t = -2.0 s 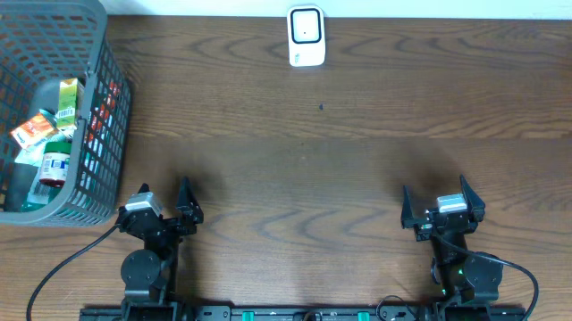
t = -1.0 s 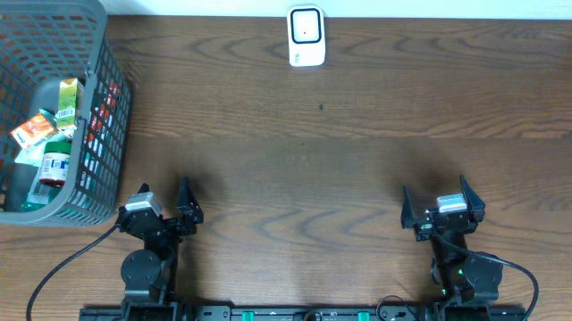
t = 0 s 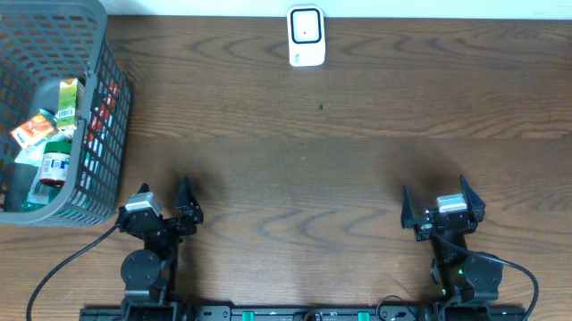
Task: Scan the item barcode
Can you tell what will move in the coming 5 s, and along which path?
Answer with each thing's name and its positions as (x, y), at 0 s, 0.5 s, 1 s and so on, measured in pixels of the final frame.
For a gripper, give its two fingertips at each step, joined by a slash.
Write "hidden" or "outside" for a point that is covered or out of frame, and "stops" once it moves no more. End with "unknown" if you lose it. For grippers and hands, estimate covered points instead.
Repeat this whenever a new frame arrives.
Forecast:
robot's left gripper: (148, 186)/(184, 178) (148, 186)/(184, 178) (148, 186)/(184, 178) (148, 186)/(184, 178) (148, 186)/(184, 178) (148, 186)/(184, 178) (148, 186)/(184, 178) (148, 186)/(184, 178) (157, 196)/(193, 189) (154, 193)/(193, 184) (137, 130)/(184, 120)

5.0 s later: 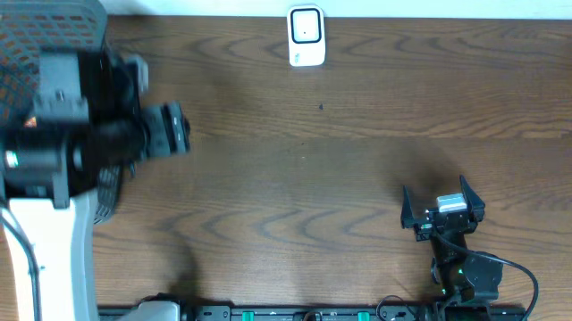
robot's left gripper: (137, 130)/(184, 120) (84, 97)/(137, 90) (5, 126)/(56, 101) outside/(43, 93) outside/(45, 108) (10, 162)/(55, 135) (32, 171)/(75, 148) (44, 178)/(85, 156) (53, 176)/(84, 158) (58, 172)/(85, 155) (21, 144)/(51, 125)

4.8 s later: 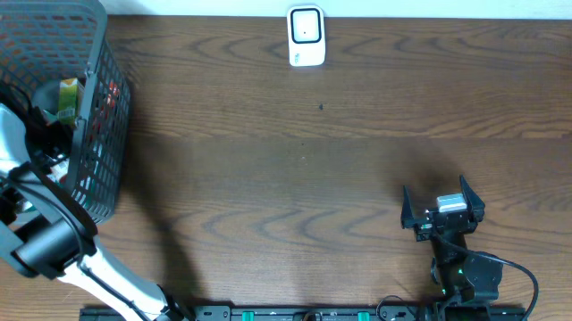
green-lidded jar with white label: (55, 162) hidden hidden (249, 142) (309, 174) (314, 183) stops
robot's left gripper: (54, 168)/(80, 151) outside (78, 110)/(116, 92) (245, 141)/(276, 140) (297, 178)/(325, 183) (299, 180)/(326, 185) (299, 180)/(327, 185) (302, 178)/(329, 182) (301, 177)/(331, 183) (294, 180)/(332, 186) (286, 146)/(328, 151)

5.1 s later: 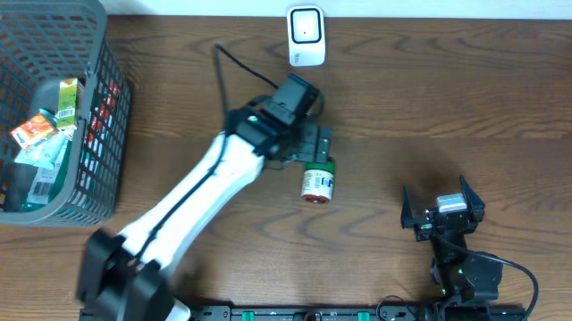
green and yellow carton: (69, 104) (69, 104) (69, 104) (69, 104) (69, 104) (69, 104) (69, 104) (67, 103) (46, 80) (36, 53) (186, 88)
robot's left gripper: (280, 141)/(323, 145) (183, 120)/(233, 113) (103, 114)/(152, 93) (5, 108)/(52, 72) (19, 116)/(62, 92) (51, 126)/(88, 108) (59, 119)/(83, 108) (72, 120)/(83, 114) (23, 79)/(37, 72) (40, 71)/(55, 61) (182, 103)/(197, 99)

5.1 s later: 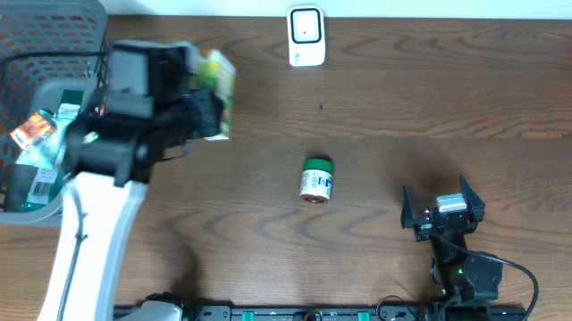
green and yellow carton: (215, 95) (287, 117) (312, 123) hidden hidden hidden hidden hidden (351, 161) stops
robot's left gripper: (202, 107)/(217, 105) (277, 126)/(290, 127) (297, 129)/(311, 132) (298, 129)/(312, 132) (305, 135)/(319, 134) (340, 150)/(352, 150) (342, 165)/(354, 165) (336, 159)/(366, 162) (328, 135)/(364, 142) (129, 56)/(172, 39) (1, 97)/(36, 64)

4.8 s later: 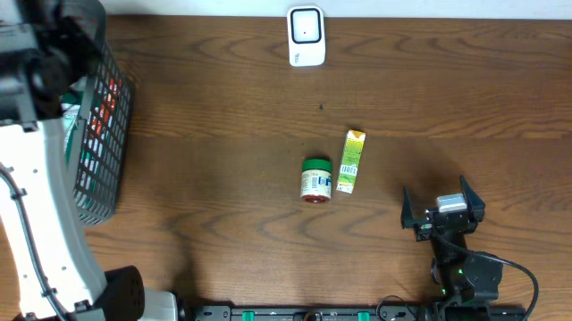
robot's left gripper: (31, 78)/(69, 48) outside/(33, 80) (7, 135)/(46, 105) (31, 138)/(73, 122) (26, 144)/(71, 134) (23, 141)/(68, 133) (21, 136)/(66, 131) (23, 137)/(66, 132) (34, 135)/(51, 133) (12, 115)/(27, 112) outside/(16, 28)

